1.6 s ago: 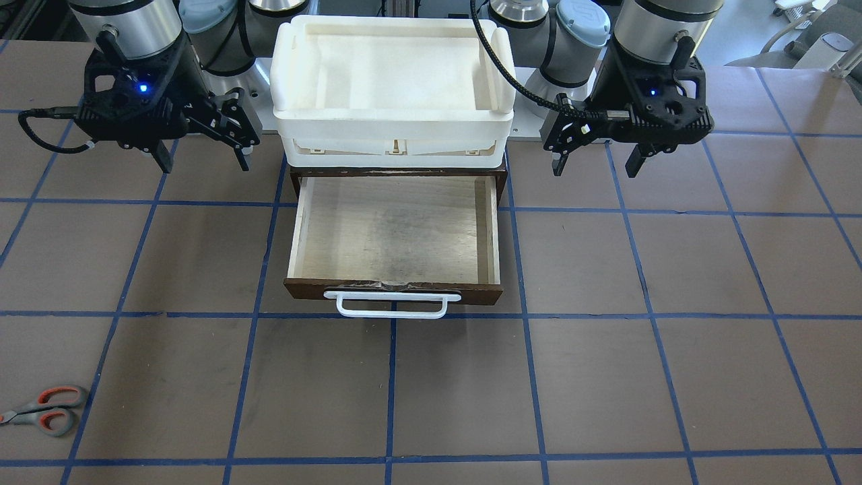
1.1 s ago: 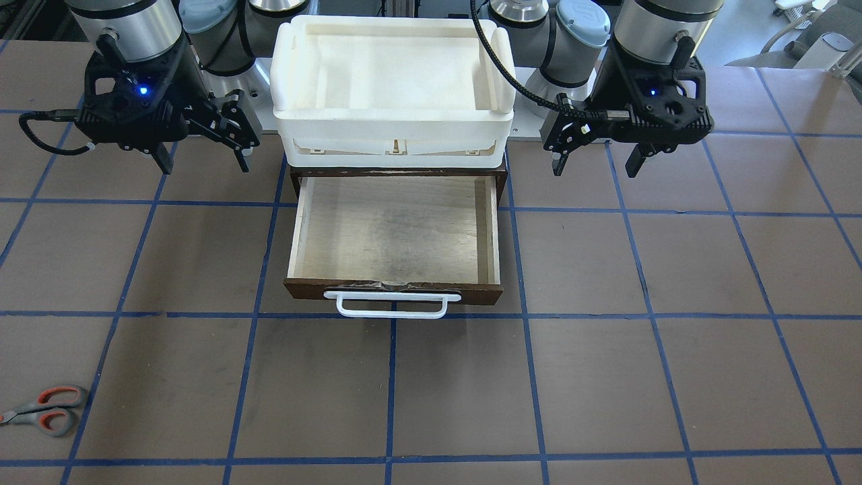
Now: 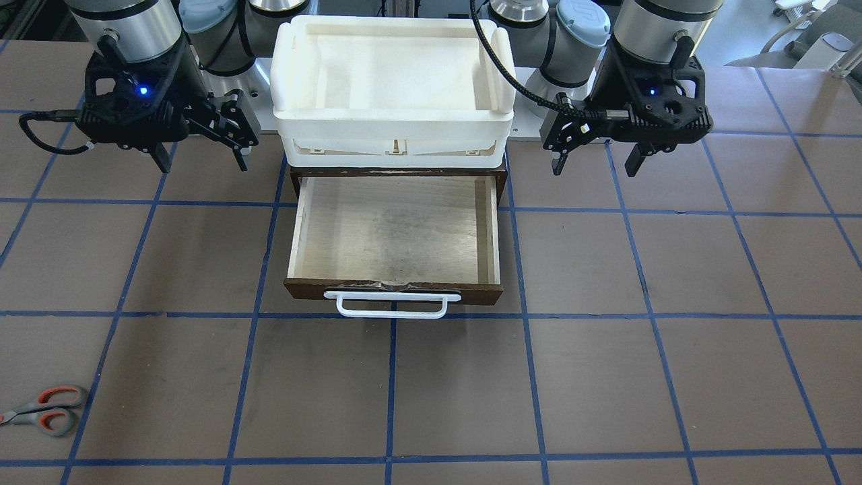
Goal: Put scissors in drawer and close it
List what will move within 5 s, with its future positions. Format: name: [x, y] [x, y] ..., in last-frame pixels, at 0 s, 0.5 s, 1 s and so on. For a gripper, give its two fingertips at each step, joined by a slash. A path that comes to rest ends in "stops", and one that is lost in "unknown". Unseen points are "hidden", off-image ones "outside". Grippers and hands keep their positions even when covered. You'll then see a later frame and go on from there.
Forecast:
left gripper: [166, 172]/[244, 170] [167, 174]/[245, 171] [162, 181]/[241, 176] [148, 199]/[228, 186] [105, 240]/[177, 212] [52, 290]/[112, 243] [11, 331]/[61, 272] [3, 350]/[42, 294] [3, 375]/[33, 320] [7, 403]/[29, 347] [11, 427]/[26, 371]

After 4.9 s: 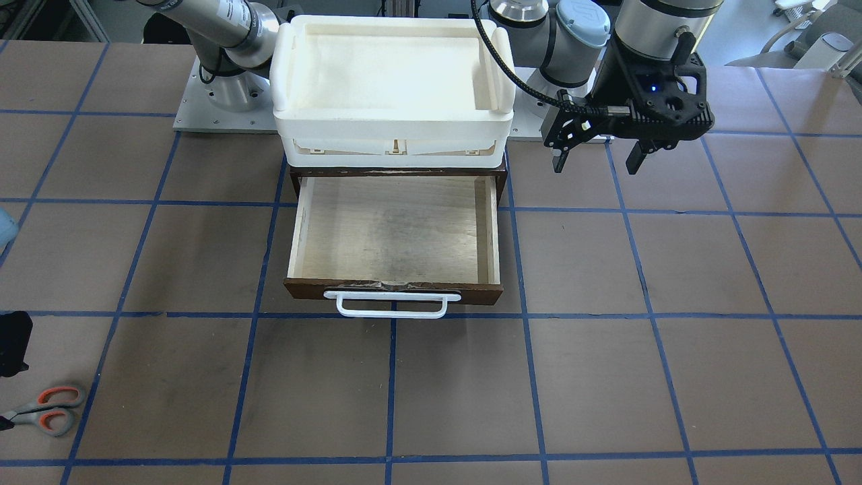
orange and grey scissors: [39, 411] [39, 411] [39, 411] [38, 410] [35, 409] [33, 407] [15, 400] [65, 352] [181, 302] [301, 264] [341, 259]
left gripper: [11, 426]/[26, 369] [12, 432]/[27, 376] [14, 438]/[29, 383] [14, 437]/[27, 390] [13, 430]/[23, 396] [12, 423]/[18, 402] [0, 406]/[1, 390] [38, 362]/[43, 345] [154, 309]/[161, 294] [278, 267]/[286, 255] [322, 263]/[329, 250]

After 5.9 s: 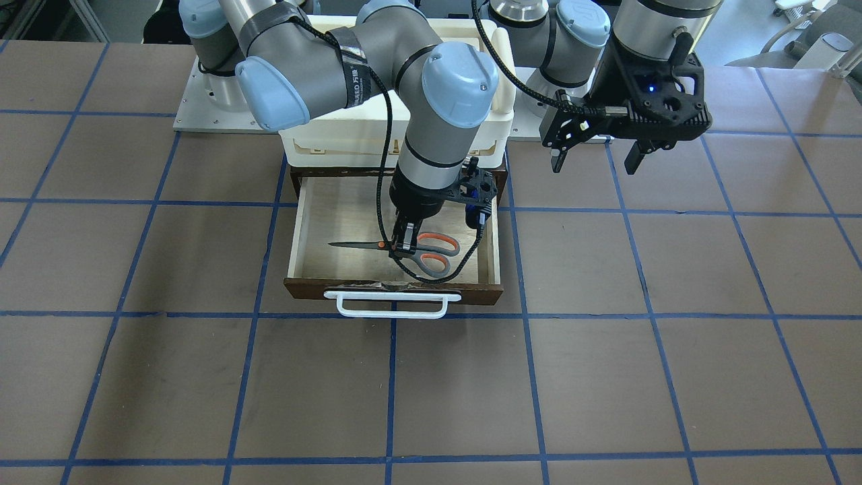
wooden drawer with white handle: [395, 241] [395, 241] [395, 241] [395, 241] [395, 241] [395, 241] [395, 241] [395, 241] [396, 239] [399, 233] [399, 222]
left gripper: [397, 256]/[403, 241] [375, 269]/[418, 239] [348, 280]/[425, 237] [264, 273]/[347, 238] [203, 234]/[280, 217] [182, 221]/[260, 209] [165, 211]/[245, 203] [148, 200]/[229, 196] [146, 199]/[227, 195] [144, 199]/[225, 195] [138, 201]/[220, 197]
right gripper: [555, 172]/[629, 174] [554, 173]/[628, 174] [553, 177]/[627, 178] [548, 206]/[620, 208] [481, 256]/[551, 251] [439, 289]/[511, 285] [400, 320]/[473, 319] [360, 352]/[435, 352] [355, 347]/[431, 347] [353, 335]/[430, 335] [355, 316]/[431, 316]

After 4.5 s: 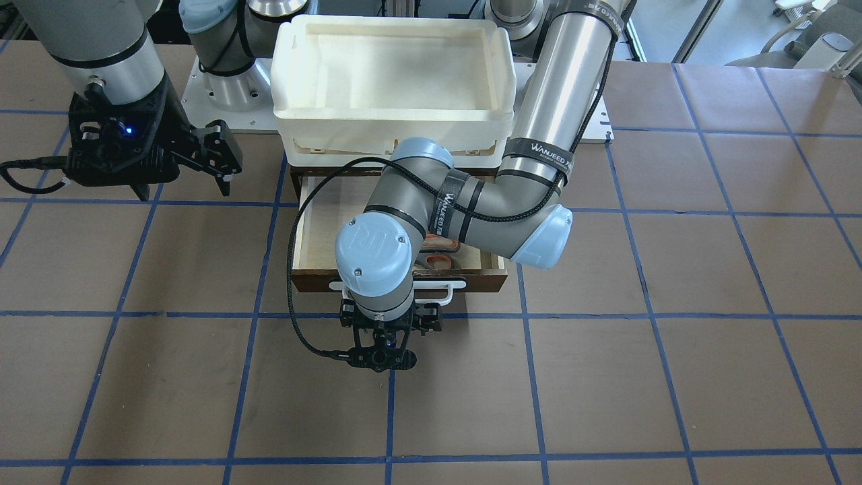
orange and grey scissors: [411, 253] [411, 239] [411, 225] [411, 214] hidden hidden hidden hidden hidden hidden hidden
wooden drawer with white handle: [399, 233] [399, 223] [399, 212] [399, 202] [399, 193] [399, 185] stops
left gripper: [144, 199]/[225, 195] [138, 201]/[220, 197] [132, 202]/[215, 198] stops
right gripper: [353, 335]/[430, 335] [355, 317]/[431, 317] [358, 298]/[432, 298] [360, 278]/[433, 278] [363, 256]/[435, 256] [365, 239]/[437, 239] [365, 237]/[437, 237] [366, 246]/[437, 247] [383, 242]/[455, 243] [401, 238]/[474, 238] [459, 223]/[532, 224]

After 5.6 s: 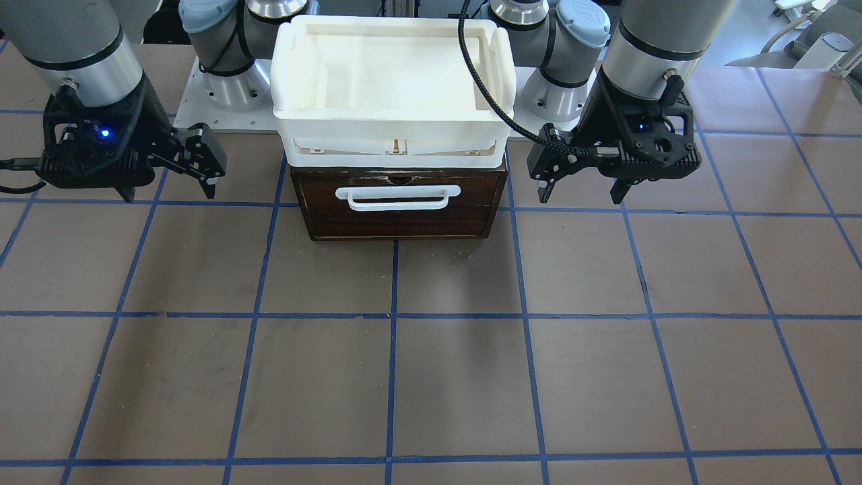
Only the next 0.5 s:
right gripper: [543, 202]/[617, 203] [530, 179]/[600, 179]

